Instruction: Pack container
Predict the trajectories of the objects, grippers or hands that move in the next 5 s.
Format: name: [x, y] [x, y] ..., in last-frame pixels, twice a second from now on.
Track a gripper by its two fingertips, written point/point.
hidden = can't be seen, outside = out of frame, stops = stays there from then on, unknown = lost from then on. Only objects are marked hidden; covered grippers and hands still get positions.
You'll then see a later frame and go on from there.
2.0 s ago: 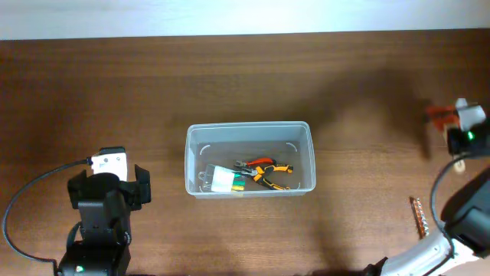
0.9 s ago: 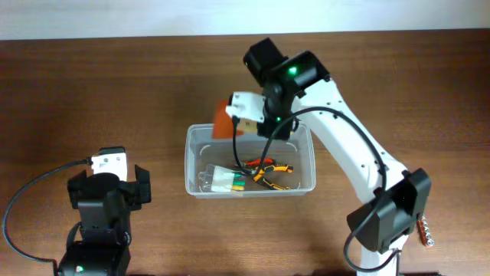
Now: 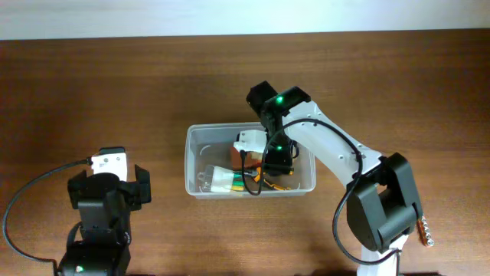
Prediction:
right gripper: [272, 160]/[272, 150] [273, 152]/[279, 135] [345, 124]/[356, 107] [385, 165]/[408, 156] [419, 197]/[448, 192] [425, 203]/[450, 197] [420, 209]/[443, 203] [417, 212]/[439, 206] [410, 219]/[430, 213] [409, 215]/[430, 210] [408, 211]/[429, 207]

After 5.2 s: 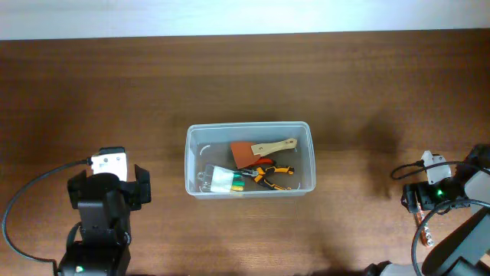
orange rail of metal sockets: [422, 222] [422, 222] [422, 222] [422, 222] [423, 222] [426, 222] [433, 205] [420, 146] [335, 135] [284, 150] [275, 165]
right gripper: [408, 209]/[429, 205] [404, 212]/[425, 205] [407, 212]/[425, 207] [410, 211]/[424, 207] [414, 209]/[423, 206] [416, 210]/[426, 207] [423, 192]/[433, 189] [409, 142]/[417, 136] [325, 136]/[329, 129] [274, 153]/[276, 145] [264, 167]/[266, 159]

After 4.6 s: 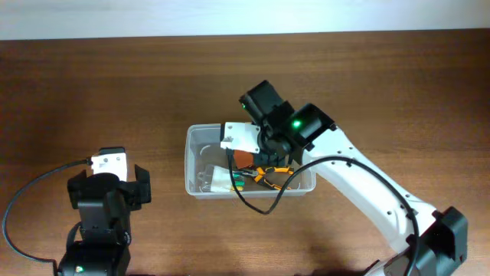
orange rail of metal sockets: [279, 157] [274, 166] [272, 176] stops
right gripper: [268, 159]/[269, 152] [263, 169]/[265, 161] [261, 178]/[263, 169] [292, 106]/[308, 92] [345, 90]/[379, 78] [412, 113]/[469, 106] [381, 151]/[440, 141] [373, 154]/[430, 145] [365, 156]/[422, 148] [358, 159]/[413, 151] [346, 163]/[396, 155]

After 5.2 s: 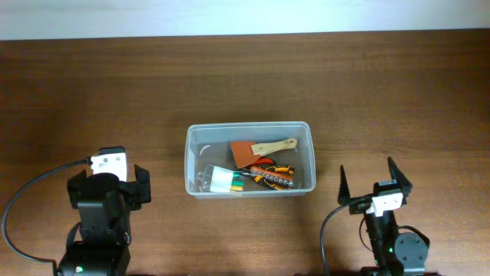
left gripper: [83, 171]/[136, 166] [83, 171]/[136, 166] [83, 171]/[136, 166] [85, 170]/[138, 165] [93, 167]/[146, 165] [111, 165]/[160, 164] [119, 172]/[164, 169] stops

